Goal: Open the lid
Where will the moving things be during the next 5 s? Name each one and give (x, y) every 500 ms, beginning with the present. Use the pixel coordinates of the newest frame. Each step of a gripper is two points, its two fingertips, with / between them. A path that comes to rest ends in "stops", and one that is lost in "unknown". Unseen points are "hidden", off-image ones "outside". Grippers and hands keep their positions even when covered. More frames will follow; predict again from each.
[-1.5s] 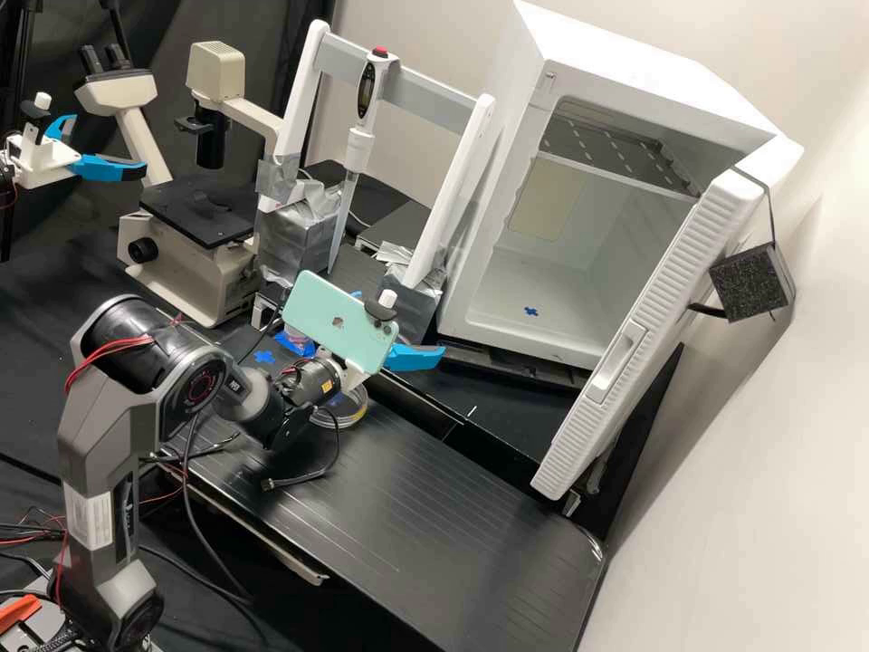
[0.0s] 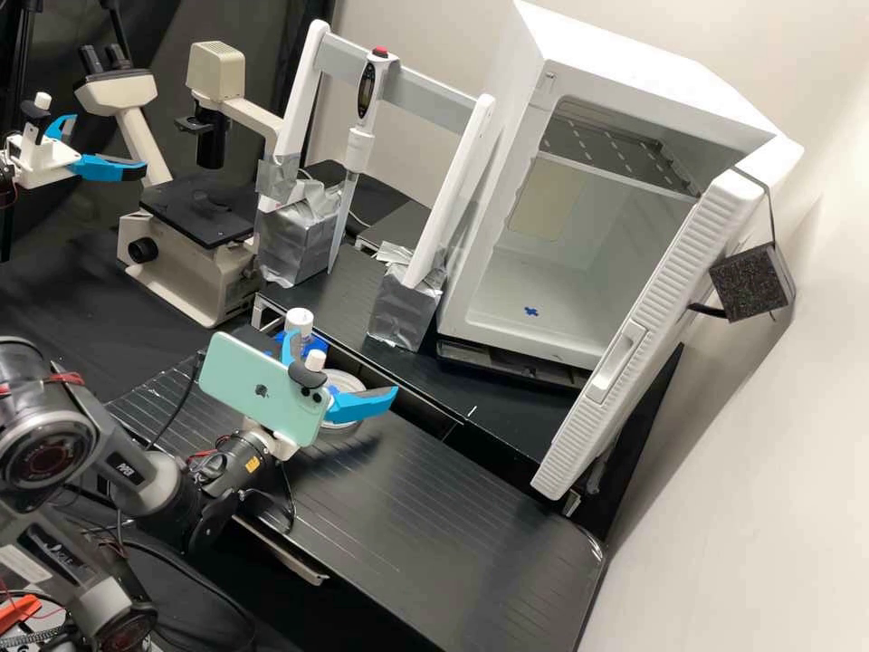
clear petri dish lid with blue tape: (337, 395) (337, 395) (337, 395) (337, 395) (337, 395) (337, 395) (337, 395) (334, 393) (333, 388) (348, 379) (403, 423)
robot's right gripper: (393, 389)/(323, 345) (391, 400)/(323, 357) (391, 404)/(320, 364) (392, 399)/(320, 357) (394, 409)/(322, 368) (378, 402)/(327, 374) (378, 405)/(327, 376) (377, 404)/(327, 375) (376, 400)/(325, 371) (389, 396)/(338, 362) (448, 452)/(407, 403)

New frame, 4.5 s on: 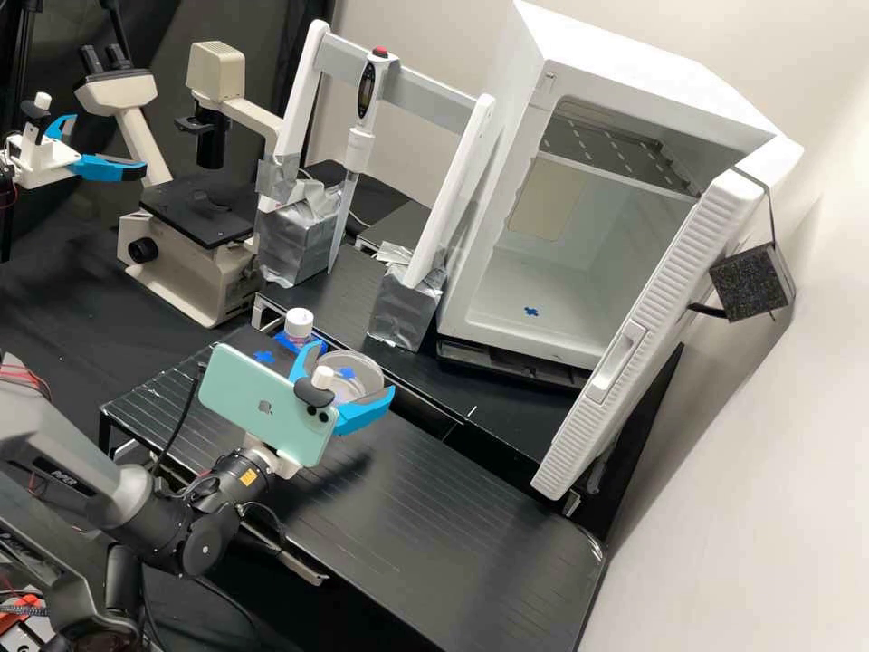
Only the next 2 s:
clear petri dish lid with blue tape: (348, 379) (403, 423) (409, 443) stops
robot's right gripper: (389, 396)/(338, 362) (448, 452)/(407, 403) (457, 476)/(401, 408) (456, 469)/(398, 403) (416, 385)/(346, 327)

